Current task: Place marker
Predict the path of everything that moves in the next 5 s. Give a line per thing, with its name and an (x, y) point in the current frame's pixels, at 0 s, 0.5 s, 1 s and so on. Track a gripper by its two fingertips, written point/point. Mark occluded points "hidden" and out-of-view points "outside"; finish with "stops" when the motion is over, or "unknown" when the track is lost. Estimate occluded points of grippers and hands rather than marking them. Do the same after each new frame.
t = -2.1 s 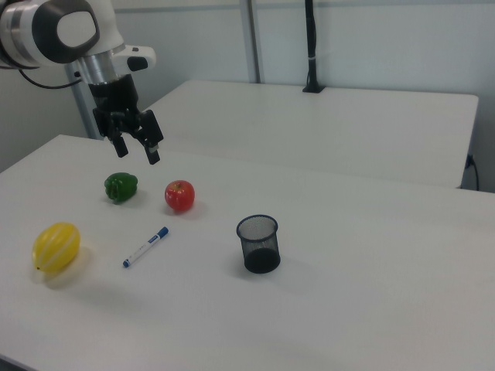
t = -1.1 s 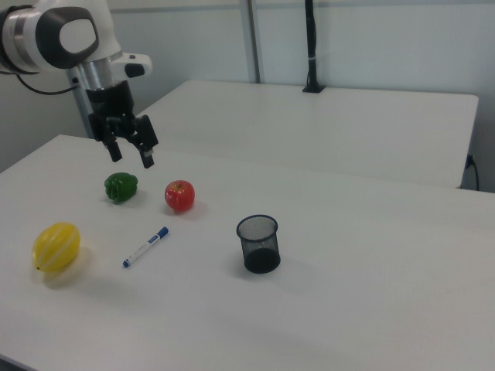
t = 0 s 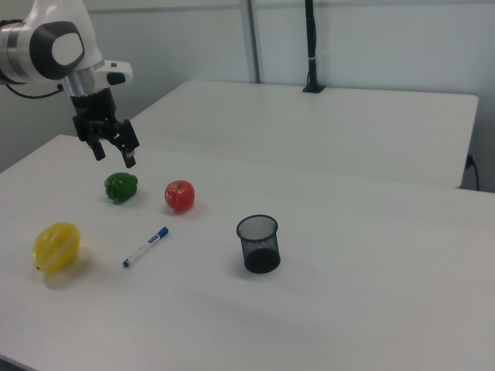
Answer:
blue and white marker: (146, 247) (146, 247) (146, 247) (146, 247) (146, 247) (146, 247) (146, 247) (146, 244) (146, 242) (143, 219) (139, 182)
gripper: (132, 167)/(104, 160) (145, 183)/(118, 176) (154, 207)/(129, 199) (161, 226)/(136, 217) (171, 237)/(148, 229) (173, 243)/(154, 237) (168, 242)/(157, 239) (165, 241)/(160, 240) (165, 241)/(160, 239) (156, 205)/(151, 204) (159, 174)/(154, 173)

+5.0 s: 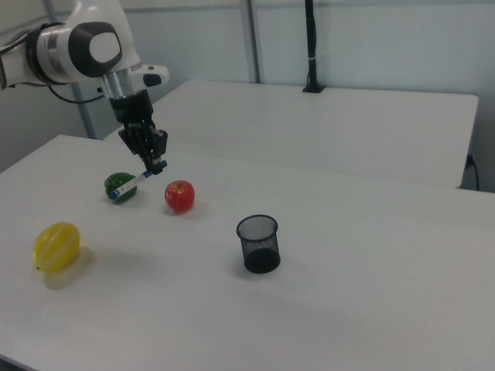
blue and white marker: (139, 180) (138, 180) (172, 180) (206, 180) (239, 180) (251, 194) (261, 206) (263, 211) (263, 217) (262, 228) (261, 236)
gripper: (159, 173)/(154, 172) (158, 172)/(153, 171) (167, 172)/(162, 171) (223, 171)/(217, 169) (258, 167)/(252, 165) (276, 175)/(271, 173) (279, 190)/(274, 189) (281, 195)/(275, 193) (280, 198)/(274, 197) (286, 199)/(264, 192) (284, 195)/(256, 186)

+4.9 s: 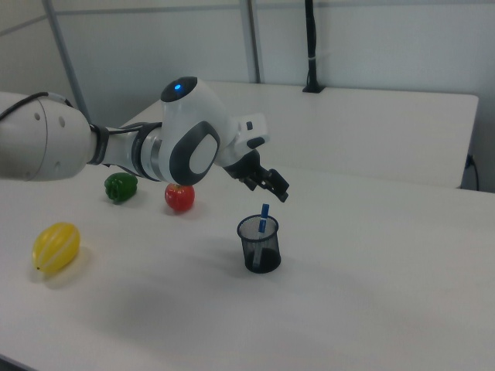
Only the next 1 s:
gripper: (285, 198)/(257, 188) (255, 175)/(226, 168) (176, 160)/(146, 158)

